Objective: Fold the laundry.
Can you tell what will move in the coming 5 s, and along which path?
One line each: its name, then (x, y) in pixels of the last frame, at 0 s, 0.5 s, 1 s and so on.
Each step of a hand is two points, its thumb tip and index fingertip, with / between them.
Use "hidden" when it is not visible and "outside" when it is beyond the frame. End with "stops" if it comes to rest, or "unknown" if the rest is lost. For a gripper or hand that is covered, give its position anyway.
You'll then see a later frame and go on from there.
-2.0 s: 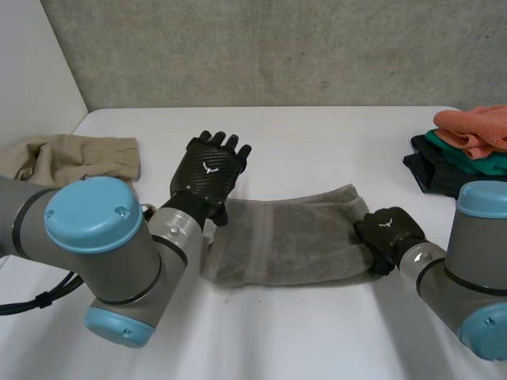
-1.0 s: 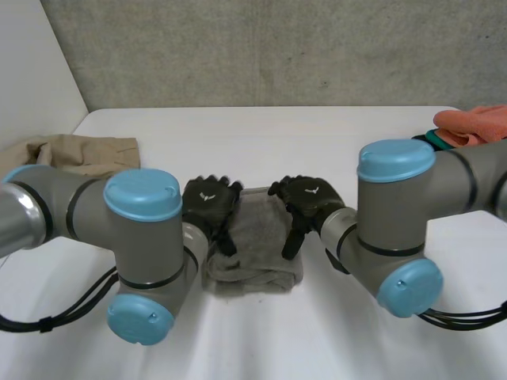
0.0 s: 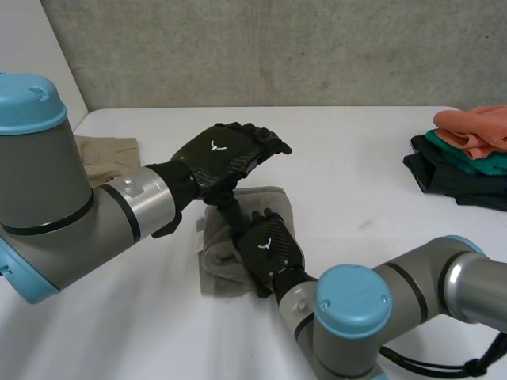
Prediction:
gray towel: (249, 241) (307, 182) (420, 94) (481, 86) (483, 120) stops
khaki shorts: (70, 177) (70, 177) (70, 177) (70, 177) (70, 177) (70, 177) (70, 177) (121, 166) (235, 186) (295, 242) (299, 230)
left robot hand: (241, 228)/(288, 150) (236, 219)/(282, 141) (233, 212)/(277, 133) (234, 214)/(278, 133) (212, 211)/(251, 137) (152, 197)/(180, 139) (92, 183)/(109, 141) (109, 147)/(118, 112) (212, 152)/(228, 96) (240, 227)/(264, 159) (225, 221)/(235, 177)
right robot hand: (262, 293)/(239, 237) (321, 205)/(303, 161) outside outside outside outside outside (369, 248)/(346, 178) (405, 221)/(395, 148) (397, 226)/(387, 165) (378, 225)/(364, 192)

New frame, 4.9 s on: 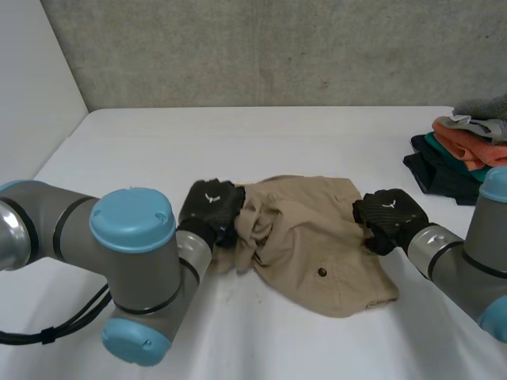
khaki shorts: (301, 241) (289, 184) (271, 211) (273, 214) (271, 214) (271, 212) (265, 213) (262, 198) (264, 164) (273, 179) (277, 200)
left robot hand: (231, 240)/(242, 198) (198, 146)/(208, 91) (191, 139)/(196, 66) (193, 260)/(206, 220) (204, 269)/(222, 220) (201, 233)/(216, 202) (190, 202)/(208, 160) (198, 176)/(205, 146) outside (200, 51)/(193, 2) (212, 175)/(217, 131)
right robot hand: (370, 245)/(356, 211) (408, 148)/(393, 115) (367, 150)/(354, 82) (379, 278)/(349, 218) (371, 240)/(356, 209) (383, 231)/(367, 194) (350, 289)/(327, 226) (336, 226)/(331, 195) (390, 88)/(400, 60) (368, 80)/(369, 25) (374, 186)/(350, 123)

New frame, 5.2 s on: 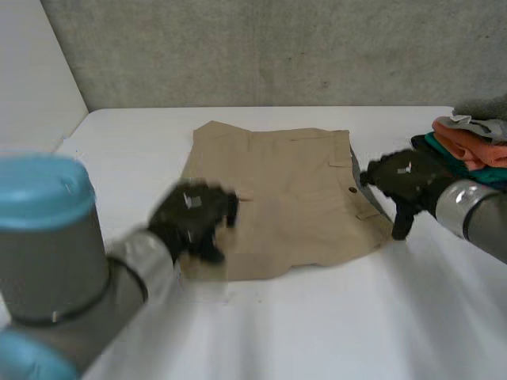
khaki shorts: (277, 202) (276, 199) (274, 196) (272, 227) (270, 257) (280, 260) (285, 224) (281, 226) (271, 230) (261, 234) (256, 237)
left robot hand: (219, 258)/(233, 218) (215, 257)/(229, 217) (211, 256)/(224, 215) (193, 310)/(213, 267) (176, 364)/(202, 318) (179, 300)/(205, 255) (198, 192)/(213, 144) (190, 192)/(208, 126) (176, 200)/(190, 129) (162, 208)/(172, 132) (192, 194)/(203, 113)
right robot hand: (398, 237)/(363, 180) (389, 244)/(358, 194) (380, 251)/(354, 207) (395, 275)/(365, 235) (409, 300)/(376, 262) (402, 282)/(369, 247) (373, 202)/(353, 161) (358, 204)/(337, 156) (289, 204)/(272, 187) (220, 204)/(207, 217) (277, 205)/(258, 155)

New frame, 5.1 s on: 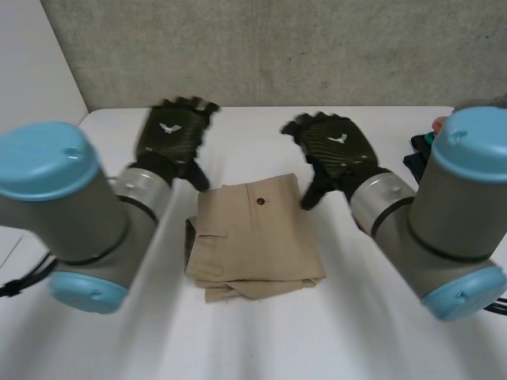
khaki shorts: (255, 237) (253, 241) (252, 241) (250, 241) (249, 227) (256, 212) (302, 193) (347, 174) (369, 163) (361, 164) (359, 164)
left robot hand: (204, 188)/(216, 107) (223, 272)/(230, 209) (239, 207)/(290, 123) (242, 227)/(301, 146) (241, 226)/(300, 143) (240, 223)/(299, 138) (237, 213)/(294, 126) (234, 204)/(289, 113) (231, 193)/(284, 101) (225, 178)/(269, 85) (210, 158)/(241, 65)
right robot hand: (306, 206)/(284, 131) (301, 260)/(283, 204) (288, 283)/(255, 208) (277, 290)/(249, 223) (275, 261)/(249, 208) (281, 224)/(258, 184) (317, 159)/(300, 124) (354, 94)/(342, 64) (363, 92)/(354, 44) (338, 163)/(325, 104) (323, 146)/(307, 105)

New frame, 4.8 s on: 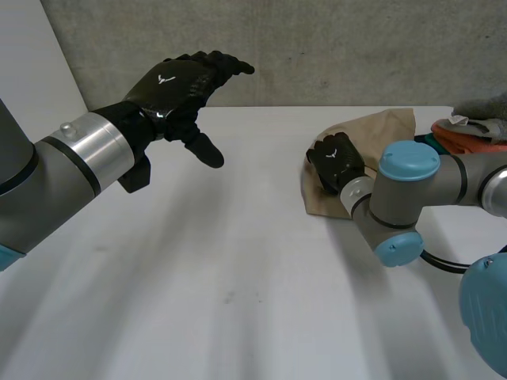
khaki shorts: (360, 163) (356, 165) (356, 165) (346, 148) (336, 140) (334, 173) (333, 199) (333, 199) (340, 182) (309, 166) (271, 169)
left robot hand: (218, 164)/(252, 70) (197, 149)/(224, 56) (199, 157)/(220, 71) (197, 157)/(216, 72) (192, 152)/(209, 67) (189, 153)/(204, 69) (192, 156)/(205, 76) (216, 168)/(233, 108) (229, 176)/(242, 131) (165, 103)/(168, 70) (112, 40)/(109, 6)
right robot hand: (329, 190)/(310, 156) (314, 79)/(302, 28) (324, 191)/(308, 136) (316, 172)/(302, 123) (326, 125)/(316, 77) (367, 155)/(358, 95) (398, 182)/(388, 117) (384, 204)/(368, 158) (376, 126)/(368, 91) (378, 84)/(377, 49) (380, 107)/(379, 66)

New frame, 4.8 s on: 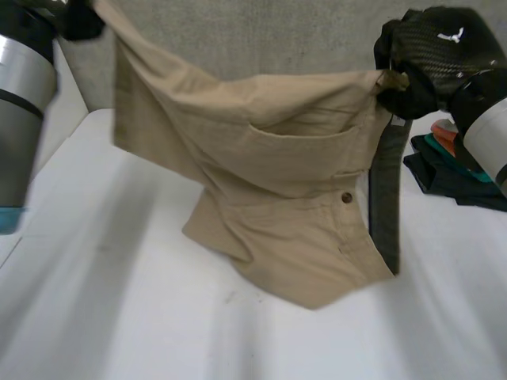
khaki shorts: (273, 162) (268, 178) (263, 194) (264, 212) (264, 212) (266, 208) (268, 200) (266, 191) (276, 225) (298, 265) (305, 240)
left robot hand: (98, 28)/(95, 2) (132, 58)/(129, 12) (165, 88)/(162, 23) (158, 174)/(163, 104) (154, 294)/(167, 240) (165, 281)/(176, 241) (169, 233)/(175, 205) (168, 191)/(172, 167) (167, 267)/(176, 238) (180, 301)/(199, 261) (210, 186)/(227, 148)
right robot hand: (382, 99)/(382, 63) (377, 118)/(375, 70) (372, 138)/(369, 77) (374, 195)/(354, 128) (368, 269)/(335, 222) (360, 260)/(337, 225) (359, 270)/(336, 227) (361, 265)/(337, 218) (392, 283)/(361, 245) (413, 309)/(375, 271) (400, 240)/(379, 207)

